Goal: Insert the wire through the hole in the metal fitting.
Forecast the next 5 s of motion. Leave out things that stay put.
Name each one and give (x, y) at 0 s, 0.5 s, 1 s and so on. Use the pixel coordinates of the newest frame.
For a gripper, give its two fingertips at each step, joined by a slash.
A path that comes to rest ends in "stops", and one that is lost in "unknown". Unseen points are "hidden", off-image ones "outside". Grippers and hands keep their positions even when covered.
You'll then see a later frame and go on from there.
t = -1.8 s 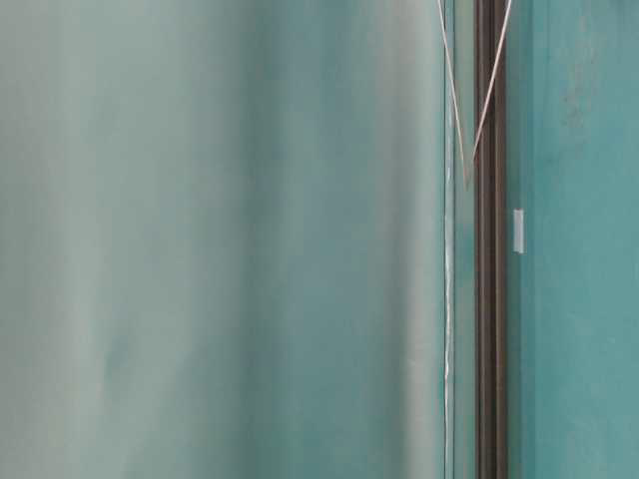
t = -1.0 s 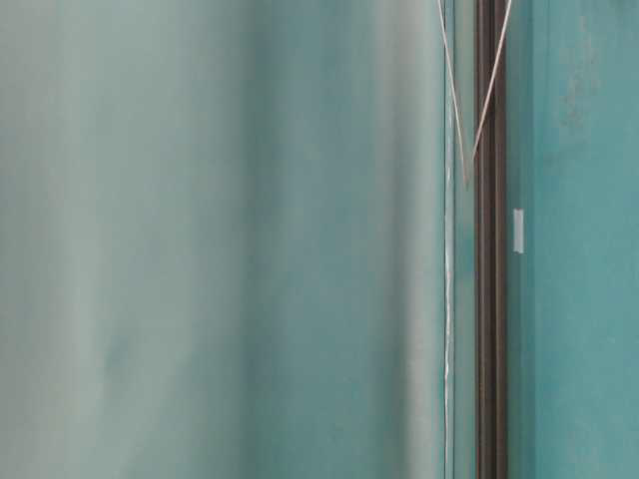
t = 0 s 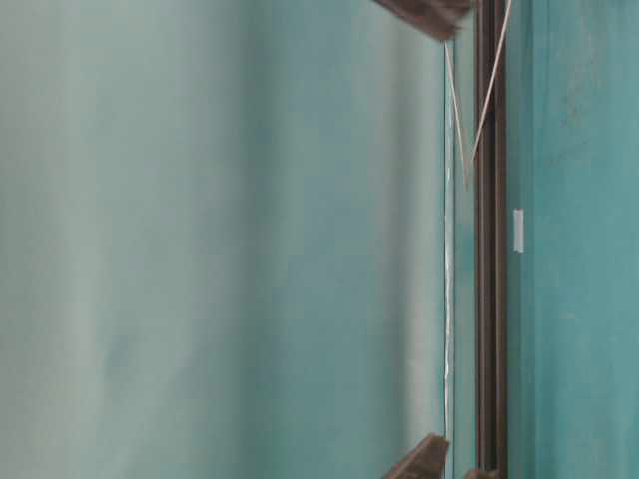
left gripper: (439, 437)/(489, 472) (509, 421)/(555, 448) (511, 419)/(558, 446) (512, 418)/(560, 444) (511, 416)/(558, 442) (512, 417)/(559, 443) (509, 418)/(556, 444) (494, 424)/(538, 451) (480, 437)/(519, 462) (498, 459)/(533, 477) (572, 436)/(598, 455)
right gripper: (448, 37)/(473, 8) (551, 46)/(582, 21) (593, 54)/(614, 29) (626, 61)/(637, 36) outside outside outside outside outside outside outside

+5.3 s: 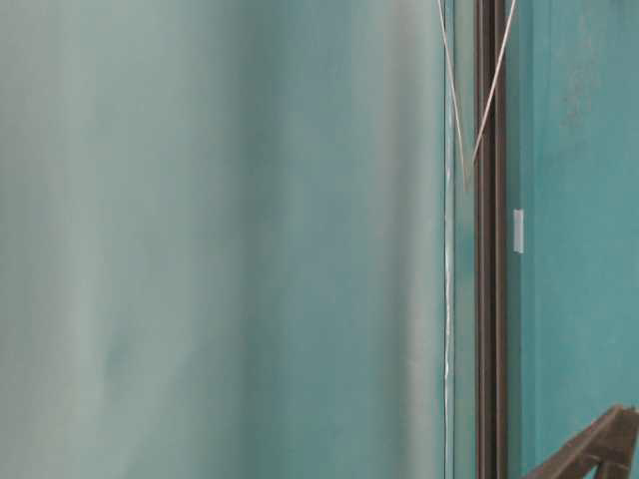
left gripper: (625, 408)/(637, 419) (631, 409)/(637, 415) (630, 407)/(637, 413) (632, 406)/(637, 413) (634, 406)/(637, 413) (636, 406)/(637, 413) (636, 406)/(637, 413) (637, 402)/(637, 410) outside outside outside

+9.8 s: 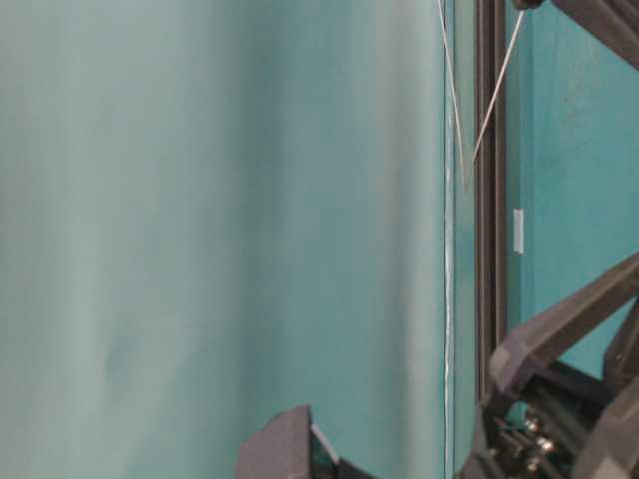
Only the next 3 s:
thin white wire: (474, 158) (474, 158) (474, 158) (474, 158) (474, 153) (474, 130) (474, 128)

